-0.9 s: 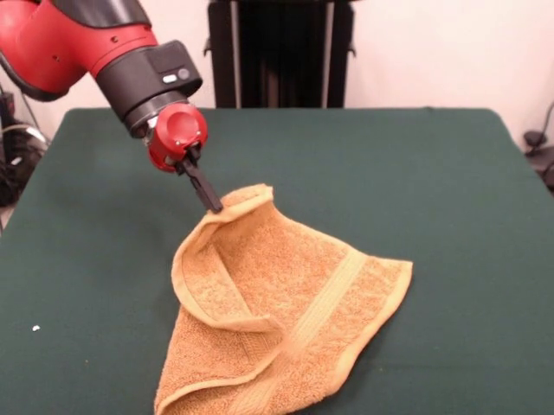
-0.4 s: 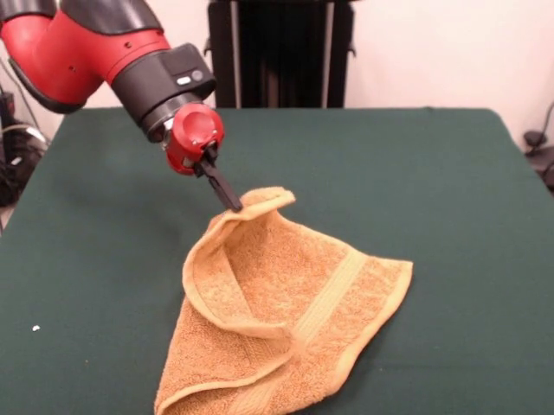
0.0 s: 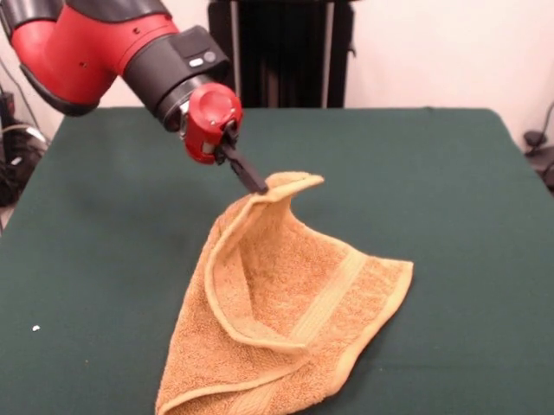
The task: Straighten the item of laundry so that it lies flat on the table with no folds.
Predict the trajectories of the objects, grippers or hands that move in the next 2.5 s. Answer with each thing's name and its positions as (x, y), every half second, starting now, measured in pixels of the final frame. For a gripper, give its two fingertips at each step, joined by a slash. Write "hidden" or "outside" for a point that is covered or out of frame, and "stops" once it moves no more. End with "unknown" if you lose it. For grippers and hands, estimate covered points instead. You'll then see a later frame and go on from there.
gripper: (257, 211)/(257, 211) (283, 184)/(275, 197) (287, 172)/(277, 187) (329, 167)/(306, 183) (454, 132)/(411, 147) outside/(506, 159)

